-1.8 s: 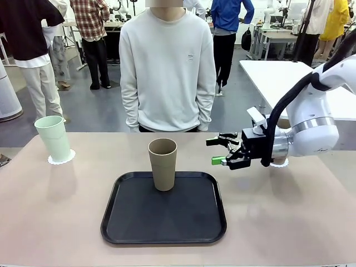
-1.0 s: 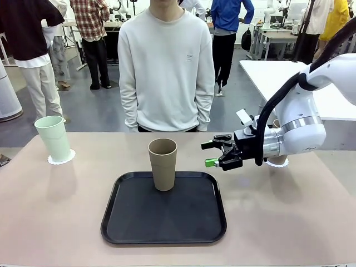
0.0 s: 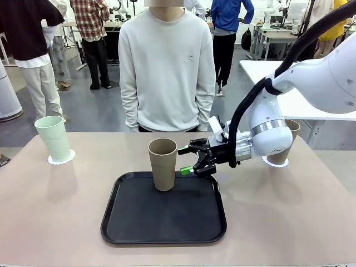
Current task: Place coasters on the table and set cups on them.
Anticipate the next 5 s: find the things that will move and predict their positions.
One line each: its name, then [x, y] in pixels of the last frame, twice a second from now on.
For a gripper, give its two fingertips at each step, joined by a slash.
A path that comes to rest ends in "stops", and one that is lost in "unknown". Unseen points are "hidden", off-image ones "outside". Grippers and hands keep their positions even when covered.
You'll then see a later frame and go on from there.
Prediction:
brown cup: [163, 164] [163, 164] [162, 164] [161, 164] [161, 164] [160, 164] [160, 152] [163, 124] [164, 118] [173, 113] [170, 112]
robot's right gripper: [179, 153]/[182, 171] [172, 157]/[176, 174] [168, 159]/[172, 176] [163, 159]/[167, 176] [160, 159]/[164, 175] [153, 166]/[154, 172] [155, 156]/[158, 170] [159, 118]/[161, 131] [159, 118]/[161, 131] [172, 112]/[172, 122] [165, 112]/[166, 121]

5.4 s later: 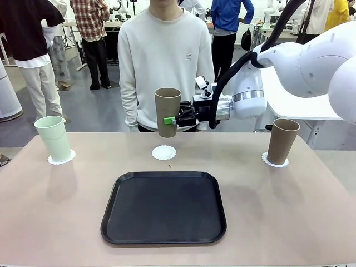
brown cup: [167, 112] [166, 116] [164, 123] [163, 130] [162, 134] stops
robot's right gripper: [164, 111]/[164, 120] [163, 116]/[163, 125] [159, 125]/[160, 135] [160, 128]/[160, 138] [159, 132]/[159, 142] [159, 135]/[160, 145] [160, 135]/[161, 146] [162, 135]/[164, 146] [170, 135]/[170, 146] [177, 134]/[175, 145] [191, 133]/[188, 144]

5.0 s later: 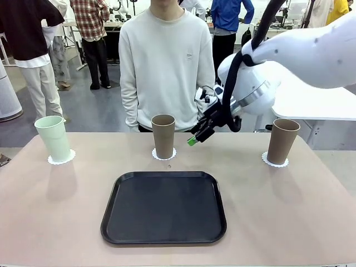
robot's right gripper: [191, 133]/[188, 144] [205, 108]/[196, 114] [206, 104]/[195, 108] [206, 102]/[195, 106] [210, 101]/[198, 104] [281, 134]/[265, 127] [305, 141]/[292, 130] [327, 134]/[332, 114] outside [352, 157]/outside [351, 158]/outside

